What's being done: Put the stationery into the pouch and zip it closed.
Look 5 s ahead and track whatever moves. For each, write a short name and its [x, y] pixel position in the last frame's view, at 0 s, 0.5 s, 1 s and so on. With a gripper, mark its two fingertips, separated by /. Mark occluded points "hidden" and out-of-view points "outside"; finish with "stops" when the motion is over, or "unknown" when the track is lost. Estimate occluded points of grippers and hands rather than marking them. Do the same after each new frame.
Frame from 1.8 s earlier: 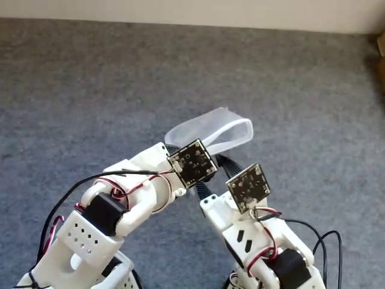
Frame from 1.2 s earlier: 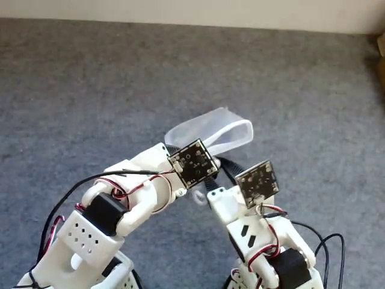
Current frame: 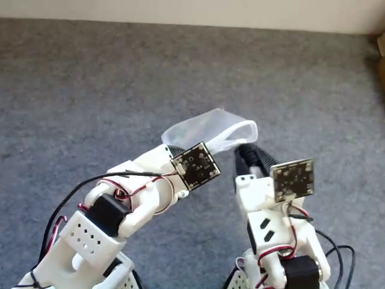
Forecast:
translucent zipper pouch: [208, 141] [207, 140] [207, 140] [208, 141] [206, 140] [205, 139] [204, 138] [204, 142] [204, 150] [206, 152] [206, 153]
left gripper: [197, 154]/[200, 159] [196, 153]/[199, 158] [196, 153]/[199, 158] [196, 153]/[200, 159] [192, 151]/[195, 157] [189, 149]/[192, 155] [188, 149]/[191, 154] [186, 151]/[191, 164] [183, 156]/[193, 190] [176, 159]/[192, 191] [163, 168]/[187, 193]
right gripper: [238, 149]/[248, 144] [243, 145]/[255, 140] [257, 142]/[269, 138] [272, 142]/[283, 139] [300, 147]/[317, 142] [280, 157]/[305, 153] [232, 177]/[269, 163] [217, 185]/[256, 164] stops

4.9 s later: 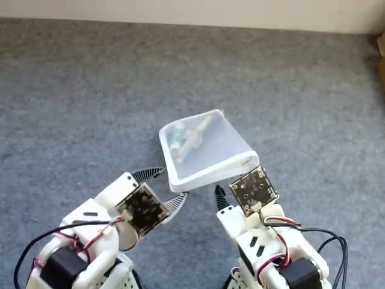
translucent zipper pouch: [206, 153] [206, 154] [204, 170] [203, 181] stops
left gripper: [164, 168]/[188, 193] [157, 167]/[183, 192] [124, 156]/[154, 169] [102, 154]/[128, 158] [101, 162]/[112, 163] [103, 167]/[108, 168] [107, 168]/[112, 169] [119, 169]/[124, 171] [121, 181]/[126, 183] [120, 196]/[125, 198] [120, 196]/[125, 198]
right gripper: [217, 184]/[256, 164] [218, 187]/[257, 167] [229, 198]/[260, 180] [240, 199]/[266, 185] [248, 190]/[270, 183] [254, 189]/[262, 186] [258, 181]/[264, 178] [259, 197]/[265, 195] [259, 201]/[265, 199] stops

